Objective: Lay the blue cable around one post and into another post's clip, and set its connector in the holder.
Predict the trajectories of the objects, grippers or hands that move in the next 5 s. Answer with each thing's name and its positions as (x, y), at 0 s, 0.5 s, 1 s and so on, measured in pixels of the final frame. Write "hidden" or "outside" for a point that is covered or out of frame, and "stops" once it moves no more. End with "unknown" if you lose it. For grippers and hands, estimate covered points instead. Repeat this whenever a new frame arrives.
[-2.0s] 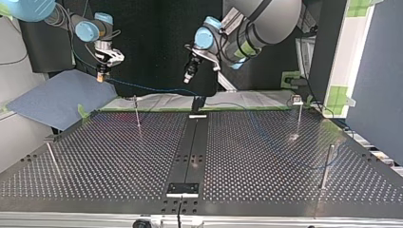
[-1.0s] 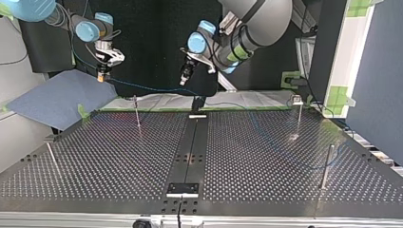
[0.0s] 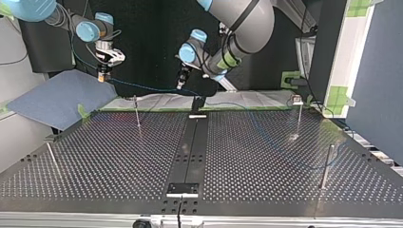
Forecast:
blue cable with connector: (249, 113) (249, 113) (249, 113) (249, 113) (249, 113) (249, 113) (245, 111) (242, 110) (241, 111) stops
robot's left gripper: (180, 85) (184, 89) (182, 91) (182, 92) (182, 92) (180, 91) (170, 90) (164, 86) (161, 84) (155, 84) (157, 91)
robot's right gripper: (104, 77) (105, 78) (105, 78) (104, 78) (104, 78) (103, 77) (91, 82) (84, 85) (74, 81) (78, 83) (78, 85)

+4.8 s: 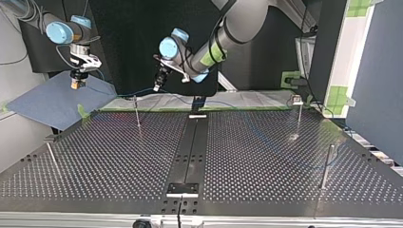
blue cable with connector: (239, 111) (238, 113) (238, 113) (238, 114) (238, 114) (238, 115) (238, 116) (237, 117) (236, 118) (235, 120) (234, 121)
robot's left gripper: (156, 89) (159, 92) (162, 95) (161, 95) (161, 97) (163, 99) (163, 99) (163, 103) (164, 103) (165, 105) (166, 108)
robot's right gripper: (78, 85) (77, 85) (75, 87) (75, 88) (74, 88) (73, 90) (76, 88) (75, 90) (74, 92) (72, 94) (70, 97)

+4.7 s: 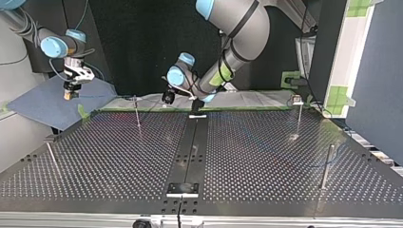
blue cable with connector: (234, 120) (233, 121) (232, 122) (232, 123) (232, 124) (231, 125) (231, 128) (230, 130) (230, 131) (230, 129) (230, 127)
robot's left gripper: (165, 106) (166, 109) (166, 109) (167, 111) (169, 110) (170, 114) (172, 117) (173, 121) (174, 120) (176, 116) (172, 112)
robot's right gripper: (71, 95) (68, 99) (65, 102) (63, 102) (71, 100) (66, 103) (66, 106) (70, 107) (67, 115) (66, 121) (71, 120)

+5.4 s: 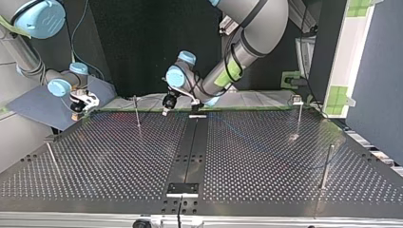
blue cable with connector: (233, 128) (237, 118) stops
robot's left gripper: (166, 111) (176, 98) (164, 83) (154, 79) (156, 80) (157, 81) (159, 80) (163, 79) (162, 79) (161, 76) (167, 76)
robot's right gripper: (78, 115) (83, 112) (83, 112) (84, 113) (84, 114) (84, 114) (84, 114) (85, 114) (87, 114) (89, 115) (91, 115)

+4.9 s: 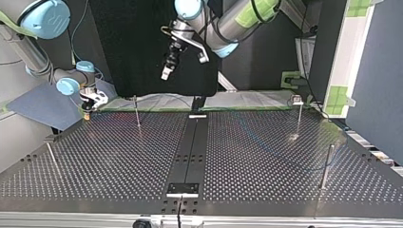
robot's left gripper: (165, 76) (180, 83) (204, 91) (231, 88) (239, 73) (240, 61) (244, 51) stops
robot's right gripper: (90, 115) (91, 115) (92, 116) (92, 116) (93, 116) (93, 116) (93, 116) (94, 116) (92, 119) (97, 121) (99, 121)

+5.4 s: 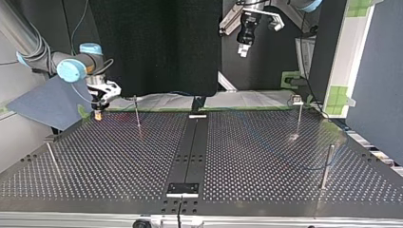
blue cable with connector: (241, 116) (231, 117) (220, 119) (211, 120) (211, 119) (211, 118) (213, 118) (214, 117) stops
robot's right gripper: (102, 114) (91, 116) (66, 126) (42, 130) (41, 125) (42, 126) (44, 131) (46, 130) (51, 132) (49, 134) (53, 132)

